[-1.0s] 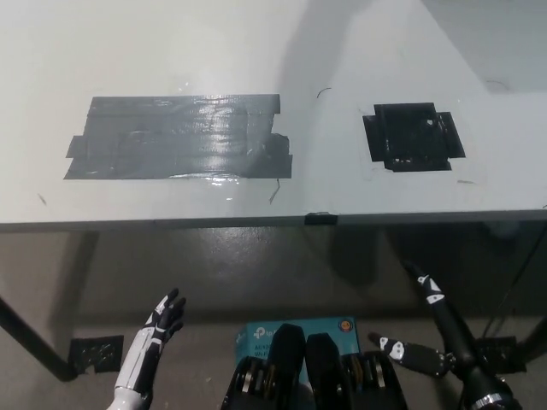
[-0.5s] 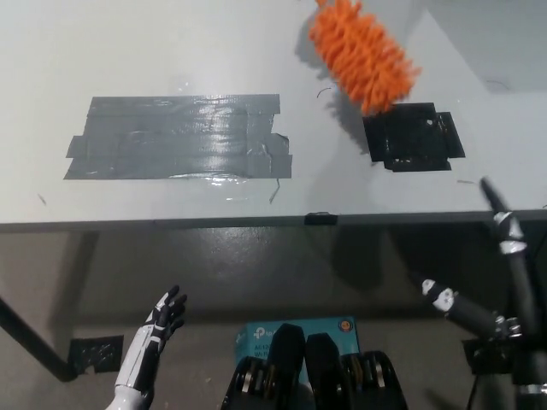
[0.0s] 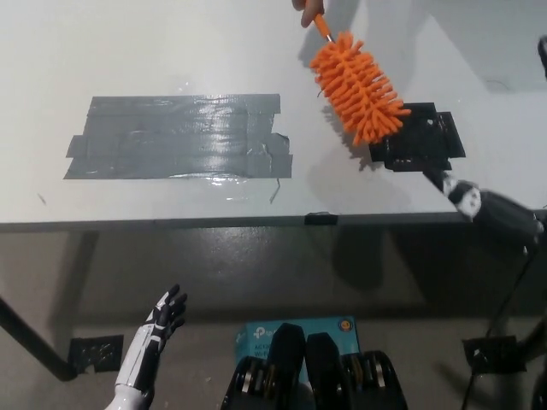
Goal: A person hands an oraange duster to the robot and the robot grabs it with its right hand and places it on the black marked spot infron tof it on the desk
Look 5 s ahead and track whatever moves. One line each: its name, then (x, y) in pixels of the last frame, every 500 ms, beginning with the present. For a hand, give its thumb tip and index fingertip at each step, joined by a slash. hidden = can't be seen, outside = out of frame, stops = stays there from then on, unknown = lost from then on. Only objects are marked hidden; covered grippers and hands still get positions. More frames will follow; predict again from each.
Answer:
orange duster: (352, 75) (360, 67) (359, 65) (357, 68) (350, 77) (348, 69) (347, 33) (415, 6) (464, 28) (439, 85) (427, 121)
left robot hand: (184, 320)/(178, 284) (185, 309)/(179, 274) (191, 298)/(185, 264) (194, 296)/(189, 261) (196, 290)/(192, 256) (197, 285)/(194, 251) (197, 283)/(194, 249) (195, 280)/(191, 246) (194, 279)/(191, 244) (195, 276)/(192, 242) (195, 274)/(193, 239)
right robot hand: (425, 170)/(542, 38) (356, 78)/(441, 0) (341, 90)/(383, 0) (334, 105)/(376, 31) (334, 116)/(370, 63) (345, 104)/(368, 60) (336, 68)/(364, 22) (393, 23)/(434, 2) (448, 65)/(486, 26) (428, 119)/(458, 82) (402, 133)/(434, 84)
human hand: (321, 11)/(305, 25) (330, 3)/(312, 17) (327, 1)/(310, 15) (328, 3)/(311, 15) (324, 12)/(309, 25) (322, 21)/(309, 35) outside outside outside outside outside

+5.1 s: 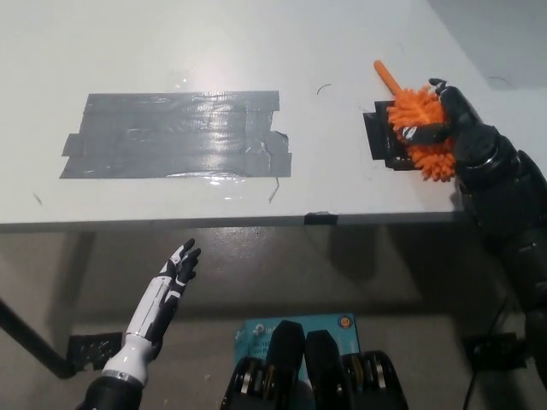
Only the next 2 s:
left robot hand: (195, 273)/(193, 239) (195, 274)/(193, 240) (195, 281)/(193, 247) (194, 305)/(192, 270) (199, 338)/(197, 304)
right robot hand: (397, 133)/(430, 81) (415, 63)/(470, 7) (449, 46)/(530, 18) (451, 217)/(531, 118) (408, 344)/(459, 262)

